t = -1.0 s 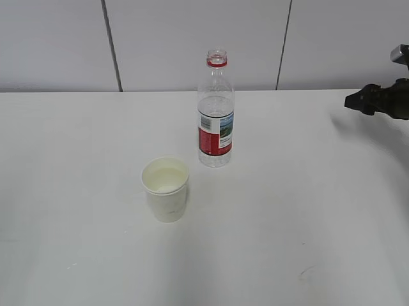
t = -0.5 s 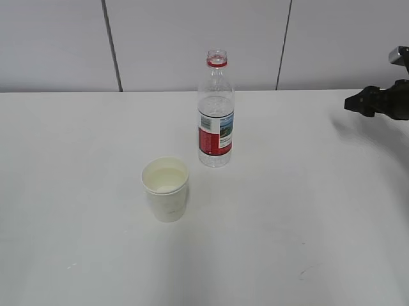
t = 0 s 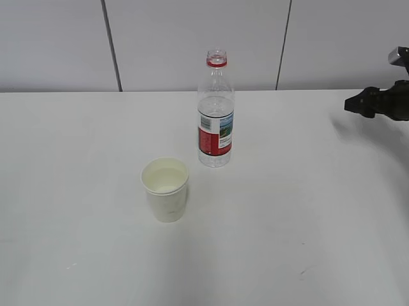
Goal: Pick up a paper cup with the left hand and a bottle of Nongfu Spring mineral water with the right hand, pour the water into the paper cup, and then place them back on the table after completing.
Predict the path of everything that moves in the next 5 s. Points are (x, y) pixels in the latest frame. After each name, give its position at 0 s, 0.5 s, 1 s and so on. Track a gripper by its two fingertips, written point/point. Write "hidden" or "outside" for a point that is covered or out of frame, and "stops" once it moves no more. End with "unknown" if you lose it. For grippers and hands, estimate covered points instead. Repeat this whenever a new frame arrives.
robot's right gripper: (350, 107)/(373, 108) (349, 109)/(373, 109) (349, 109)/(372, 109) (349, 110)/(372, 110) (350, 113)/(372, 110) (397, 79)/outside outside outside/(309, 35) outside stops

